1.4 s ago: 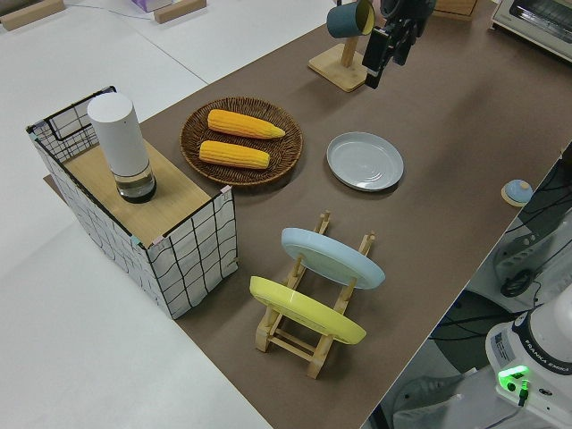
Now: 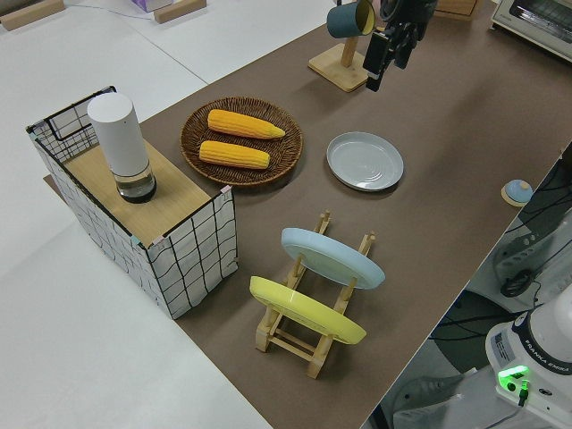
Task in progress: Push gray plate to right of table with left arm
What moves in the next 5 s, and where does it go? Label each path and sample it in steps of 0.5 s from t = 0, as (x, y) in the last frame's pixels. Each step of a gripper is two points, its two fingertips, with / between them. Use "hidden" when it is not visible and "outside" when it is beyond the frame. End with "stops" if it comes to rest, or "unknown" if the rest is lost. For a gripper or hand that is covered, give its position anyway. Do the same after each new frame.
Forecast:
gray plate: (365, 162) (365, 162) (365, 162) (365, 162) (365, 162) (365, 162) (366, 163) (372, 162) (382, 156) (404, 138) (426, 120)
black robot gripper: (373, 89)/(401, 67) (365, 120)/(392, 97) (358, 150)/(383, 127) (353, 174)/(376, 150) (351, 182)/(373, 160) (349, 191)/(369, 170) (351, 194)/(364, 179) (357, 187)/(361, 183) (367, 181)/(371, 176) (391, 161)/(394, 157) (415, 142)/(418, 138)

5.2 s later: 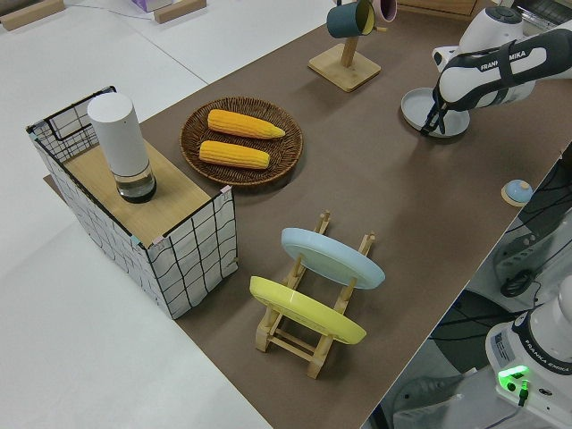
gray plate: (435, 113) (453, 100) (470, 88) (475, 84) (479, 81) (484, 78) stops
black robot gripper: (425, 134)/(427, 131) (443, 122)/(446, 118) (462, 109)/(465, 105) (466, 107)/(472, 100) (469, 105)/(480, 95) (472, 103)/(487, 90) (462, 100)/(481, 80) (442, 101)/(461, 81) (421, 102)/(441, 82) (401, 102)/(421, 82) (386, 96)/(411, 74)

